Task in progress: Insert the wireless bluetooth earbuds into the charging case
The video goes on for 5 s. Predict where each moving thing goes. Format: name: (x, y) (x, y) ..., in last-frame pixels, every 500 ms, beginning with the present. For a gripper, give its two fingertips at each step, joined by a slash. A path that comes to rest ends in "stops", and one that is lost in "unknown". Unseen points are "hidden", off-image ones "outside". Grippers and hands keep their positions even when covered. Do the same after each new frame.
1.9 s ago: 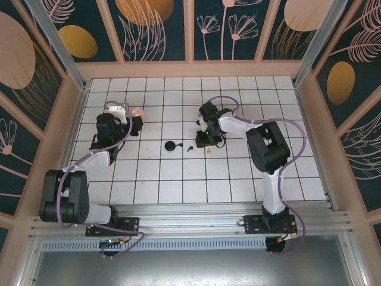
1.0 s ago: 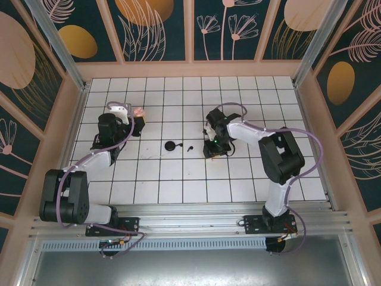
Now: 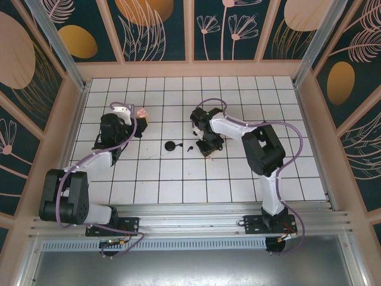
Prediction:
pink charging case: (142, 113) (142, 113) (142, 114) (142, 114) (142, 114) (142, 114) (153, 119) (177, 129) (192, 130) (197, 129) (198, 127)
robot's left gripper: (143, 118)/(145, 119) (143, 118)/(145, 119) (143, 119)/(145, 119) (143, 119)/(145, 119) (143, 119)/(145, 119) (143, 119)/(145, 119) (150, 121)/(152, 122) (177, 132)/(179, 134) (193, 135)/(195, 138) (198, 132)/(199, 134) (199, 132)/(200, 134)
robot's right gripper: (207, 154)/(212, 152) (207, 156)/(211, 153) (208, 155)/(212, 151) (208, 159)/(212, 155) (208, 162)/(212, 158) (208, 161)/(211, 159) (209, 156)/(211, 154) (205, 143)/(208, 142) (206, 132)/(210, 131) (202, 128)/(205, 126) (199, 125)/(202, 124)

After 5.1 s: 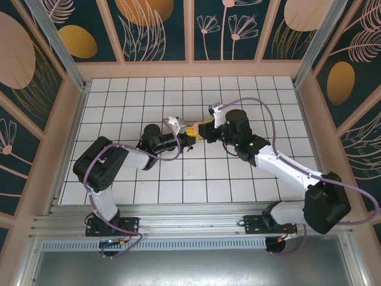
robot's right gripper: (198, 126)/(201, 124) (198, 126)/(201, 124) (199, 126)/(202, 124) (197, 127)/(202, 124) (196, 128)/(204, 125) (198, 125)/(206, 121) (200, 126)/(205, 125) (206, 127)/(208, 128) (205, 129)/(206, 129) (203, 127)/(205, 127) (202, 126)/(204, 126)

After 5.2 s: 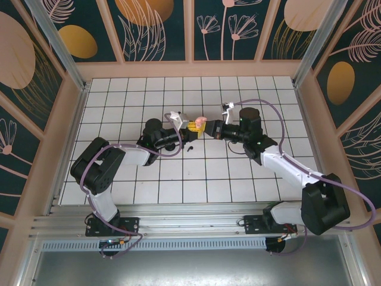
robot's right gripper: (202, 126)/(203, 126) (202, 125)/(204, 125) (205, 124)/(207, 125) (205, 127)/(207, 127) (204, 127)/(205, 127) (202, 127)/(203, 127) (201, 128)/(202, 128) (203, 125)/(205, 126) (200, 126)/(201, 126) (199, 125)/(200, 125) (209, 119)/(215, 118)

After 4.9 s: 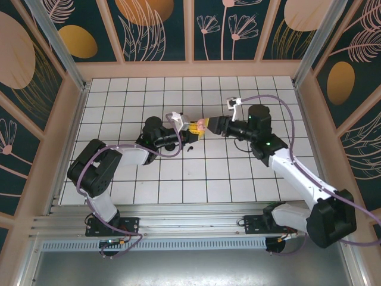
pink charging case: (202, 124) (204, 130) (203, 129) (204, 129) (213, 129) (223, 129) hidden hidden hidden (217, 135) (217, 135)
robot's left gripper: (202, 129)/(203, 132) (204, 134)/(204, 137) (204, 131)/(205, 134) (204, 131)/(205, 133) (220, 123)/(222, 124) (225, 131)/(227, 131) (221, 135)/(224, 135) (217, 138)/(221, 137) (211, 137)/(220, 136) (188, 122)/(200, 123) (161, 144)/(176, 146)
robot's right gripper: (205, 121)/(210, 120) (205, 120)/(210, 119) (201, 125)/(204, 124) (210, 125)/(213, 124) (245, 122)/(250, 126) (252, 131)/(256, 137) (251, 133)/(255, 139) (251, 133)/(255, 139) (251, 134)/(255, 139) (246, 132)/(250, 138) (239, 134)/(243, 139)

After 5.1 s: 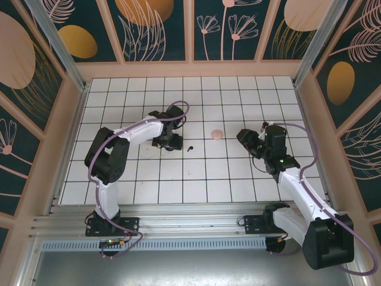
black charging case: (170, 146) (170, 146) (170, 146) hidden hidden (186, 146) (188, 146) (188, 145) (193, 144) (201, 142) (199, 145)
robot's left gripper: (161, 145)/(176, 147) (162, 147)/(175, 149) (166, 146)/(174, 147) (164, 142)/(172, 143) (176, 140)/(182, 146) (185, 141)/(187, 149) (186, 141)/(188, 150) (187, 140)/(189, 149) (185, 134)/(189, 150) (188, 139)/(190, 151) (193, 144)/(193, 154)
robot's right gripper: (238, 134)/(243, 139) (238, 133)/(243, 139) (238, 133)/(243, 138) (236, 130)/(241, 135) (220, 133)/(224, 136) (199, 140)/(202, 142) (188, 142)/(193, 143) (187, 142)/(189, 143) (193, 142)/(194, 142) (204, 143)/(205, 140) (200, 150)/(200, 147)

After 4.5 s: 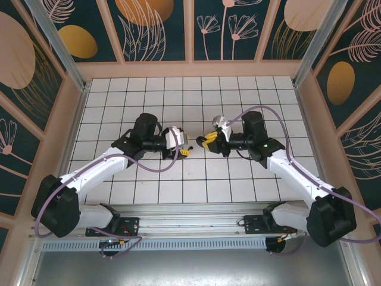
black charging case: (201, 142) (199, 145) (196, 149) (200, 152) (203, 147) (203, 144) (202, 144) (200, 146) (200, 145) (199, 144) (190, 139)
robot's left gripper: (188, 139)/(190, 151) (193, 144)/(193, 154) (194, 148)/(194, 153) (197, 151)/(197, 154) (201, 145)/(201, 148) (201, 143)/(201, 146) (199, 140)/(200, 149) (198, 144)/(198, 151) (197, 147)/(197, 150) (198, 146)/(198, 150) (191, 141)/(191, 144)
robot's right gripper: (204, 143)/(205, 141) (200, 150)/(200, 147) (197, 152)/(197, 149) (212, 150)/(214, 139) (211, 150)/(212, 139) (207, 146)/(207, 144) (206, 143)/(206, 141) (204, 149)/(204, 146) (202, 150)/(203, 143) (206, 141)/(207, 133) (208, 134)/(211, 126)

